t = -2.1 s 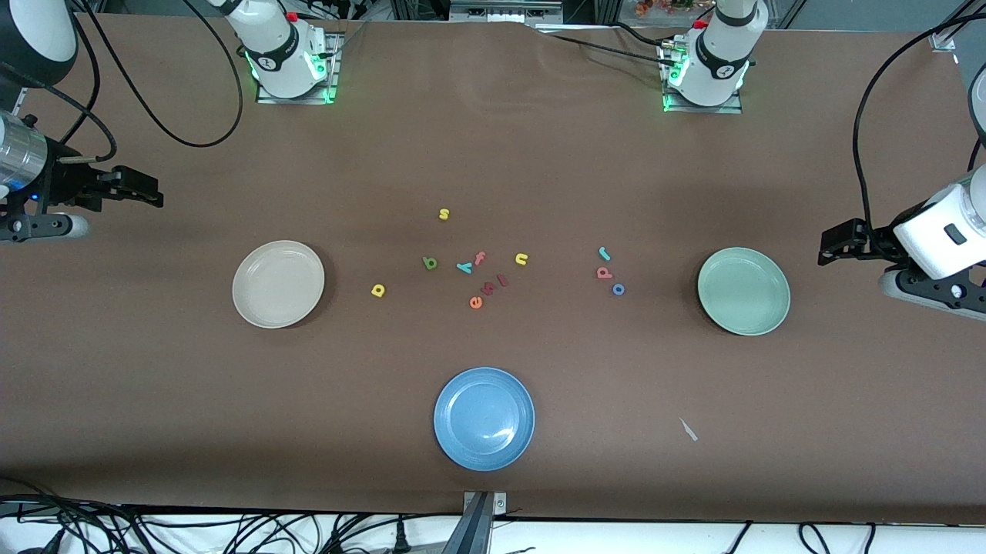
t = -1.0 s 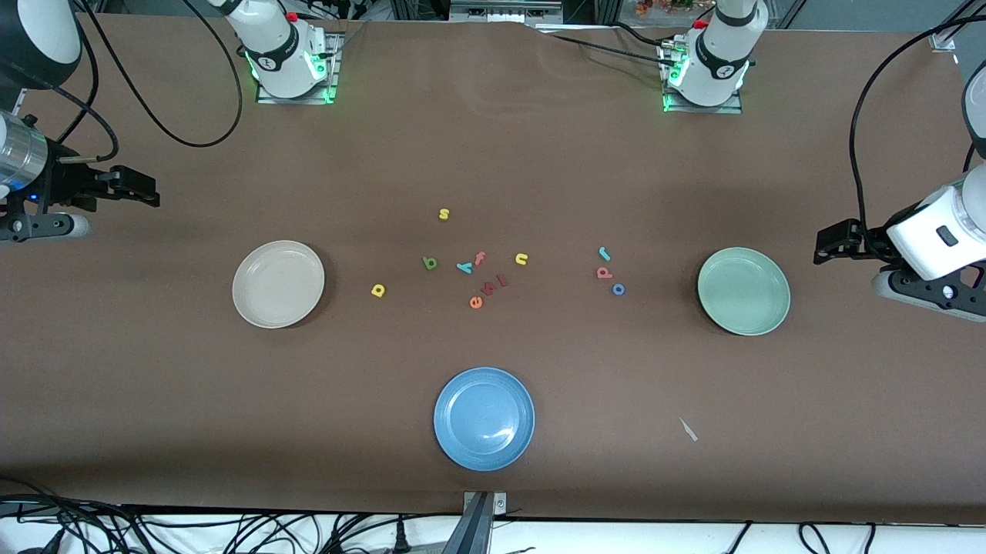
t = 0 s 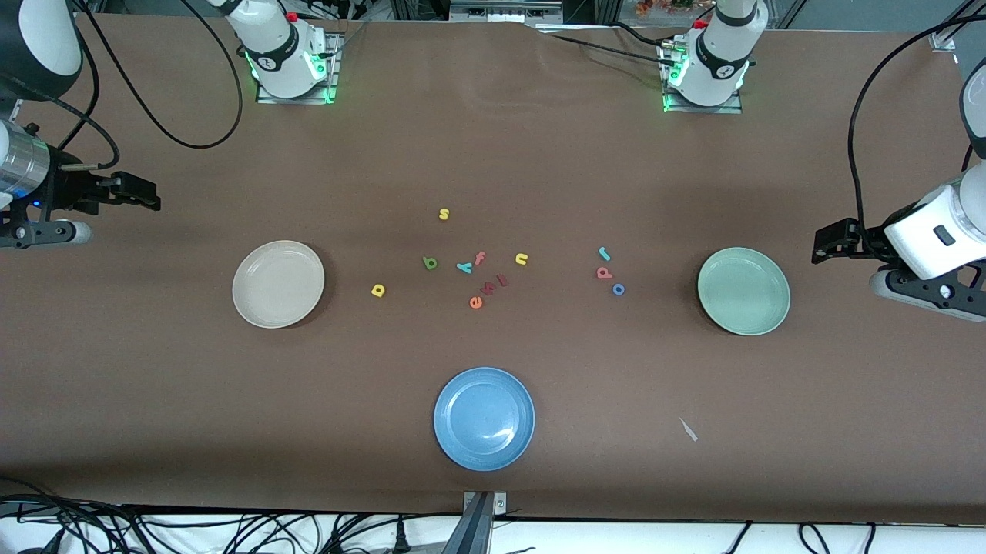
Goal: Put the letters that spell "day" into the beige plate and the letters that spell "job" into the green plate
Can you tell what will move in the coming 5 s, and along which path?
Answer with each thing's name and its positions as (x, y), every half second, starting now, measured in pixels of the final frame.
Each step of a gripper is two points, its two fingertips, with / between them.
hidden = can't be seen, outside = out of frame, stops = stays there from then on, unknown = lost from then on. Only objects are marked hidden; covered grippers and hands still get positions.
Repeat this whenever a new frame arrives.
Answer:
robot's left gripper: (816, 257)/(876, 274) (813, 257)/(873, 273) (809, 253)/(868, 270) (811, 253)/(870, 270) (811, 253)/(871, 270) (810, 253)/(870, 270) (810, 253)/(869, 270) (806, 254)/(865, 271) (797, 252)/(854, 269) (694, 258)/(744, 265) (628, 301)/(668, 297)

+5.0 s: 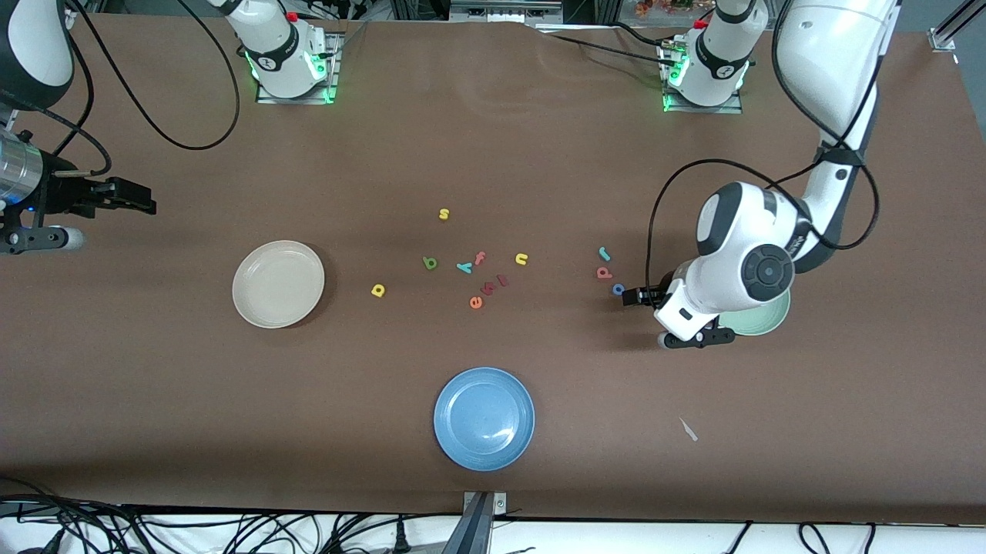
yellow letter d: (377, 289) (377, 289) (377, 289) (377, 289) (377, 289) (377, 289) (377, 289) (377, 289) (377, 289) (371, 289) (333, 285)
blue letter o: (618, 288) hidden hidden hidden hidden hidden hidden hidden hidden (758, 289) (758, 289)
robot's left gripper: (629, 300)/(670, 296) (607, 300)/(643, 290) (612, 297)/(634, 290) (611, 294)/(626, 289) (613, 293)/(622, 290) (665, 281)/(676, 279) (783, 280)/(794, 279) (754, 293)/(773, 293) (669, 286)/(710, 274) (584, 283)/(615, 268) (592, 291)/(621, 275)
robot's right gripper: (98, 213)/(154, 209) (132, 225)/(184, 220) (185, 246)/(235, 243) (290, 271)/(337, 273) (345, 280)/(388, 283) (350, 283)/(390, 289) (348, 281)/(385, 286) (351, 283)/(388, 288) (358, 286)/(392, 291) (373, 292)/(386, 294) (336, 286)/(348, 286)

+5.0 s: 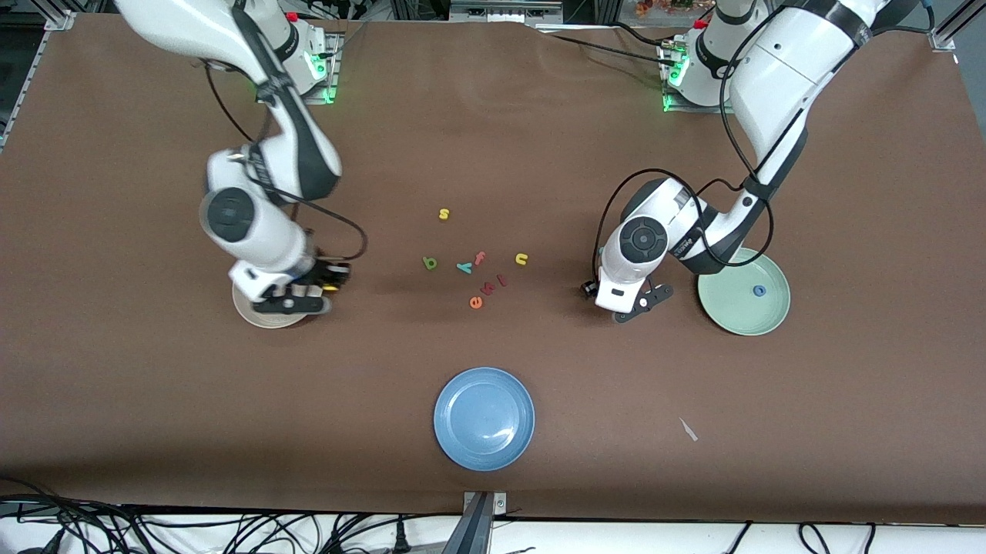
yellow letter d: (330, 285) hidden hidden hidden (290, 271) (290, 271) (290, 271) (290, 271) hidden hidden (290, 271)
robot's left gripper: (592, 291)/(621, 275) (589, 286)/(611, 273) (597, 282)/(601, 279) (599, 282)/(601, 281) (659, 285)/(662, 284) (763, 286)/(767, 286) (724, 292)/(749, 288) (627, 259)/(667, 247) (598, 266)/(629, 248) (593, 271)/(616, 254) (596, 266)/(608, 257)
robot's right gripper: (326, 285)/(338, 285) (261, 262)/(274, 261) (273, 260)/(310, 256) (352, 249)/(389, 251) (412, 247)/(447, 251) (406, 258)/(439, 261) (406, 260)/(439, 264) (420, 264)/(431, 265) (368, 279)/(380, 279) (284, 279)/(298, 277) (268, 276)/(304, 273)

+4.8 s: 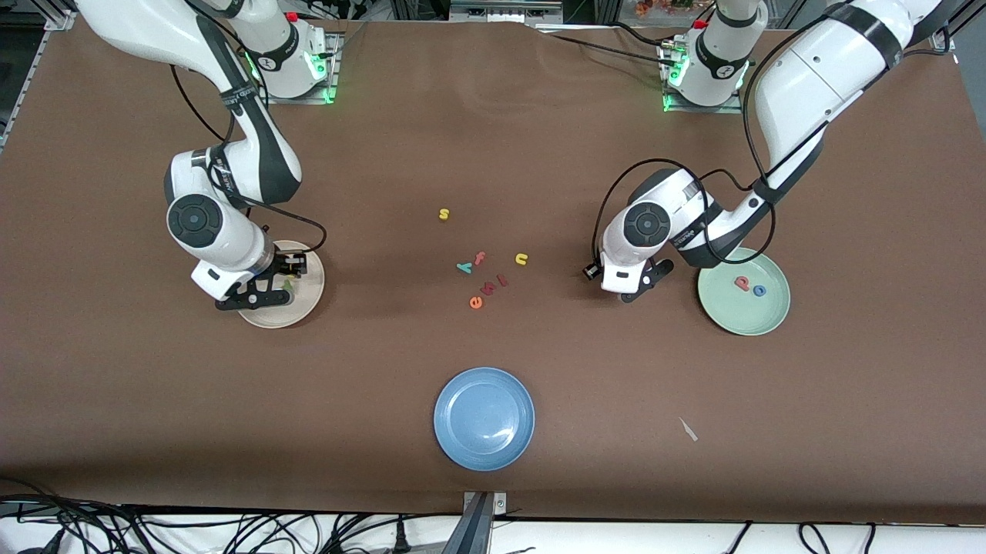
robot's left gripper: (596, 268)/(609, 257) (598, 264)/(606, 257) (601, 260)/(605, 257) (619, 262)/(623, 260) (719, 275)/(724, 273) (744, 296)/(749, 295) (729, 308)/(753, 304) (764, 318)/(813, 312) (794, 309)/(853, 304) (807, 295)/(868, 296) (823, 289)/(877, 291)
robot's right gripper: (271, 277)/(297, 274) (301, 276)/(343, 275) (403, 266)/(442, 271) (436, 264)/(473, 274) (439, 267)/(474, 277) (440, 268)/(473, 277) (450, 264)/(479, 272) (452, 264)/(479, 271) (454, 265)/(478, 271) (458, 267)/(472, 270) (437, 278)/(452, 281)

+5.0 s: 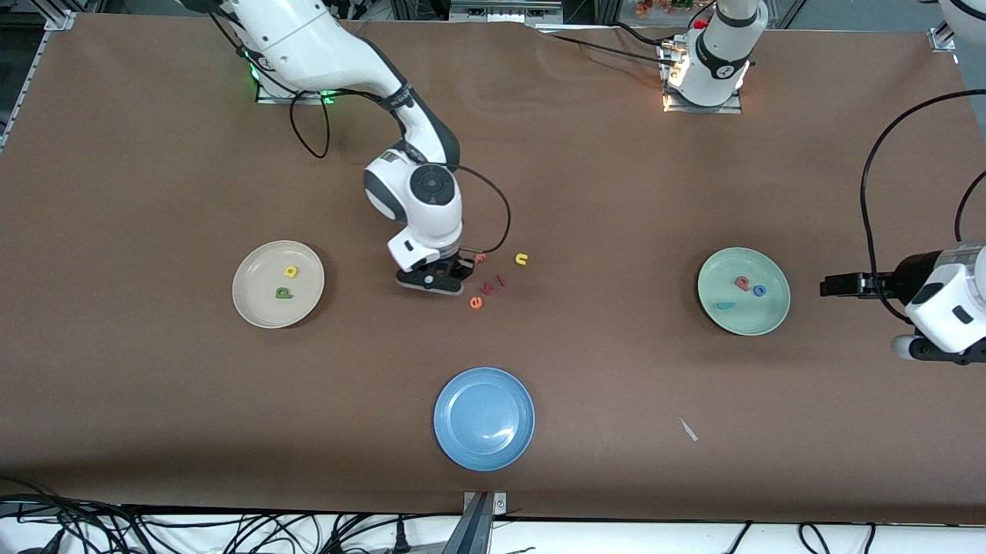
teal letter y: hidden hidden (267, 291) (276, 305) (280, 312) stops
robot's left gripper: (824, 288)/(879, 290) (805, 276)/(861, 281) (823, 248)/(884, 256) (812, 226)/(876, 239) (801, 235)/(860, 247) stops
robot's right gripper: (432, 280)/(447, 283) (357, 294)/(374, 294) (277, 293)/(295, 290) (235, 287)/(263, 282) (227, 290)/(271, 284) (206, 278)/(254, 272) (187, 259)/(238, 256) (156, 232)/(209, 231) (160, 225)/(212, 224) (143, 216)/(198, 215) (111, 201)/(168, 201)

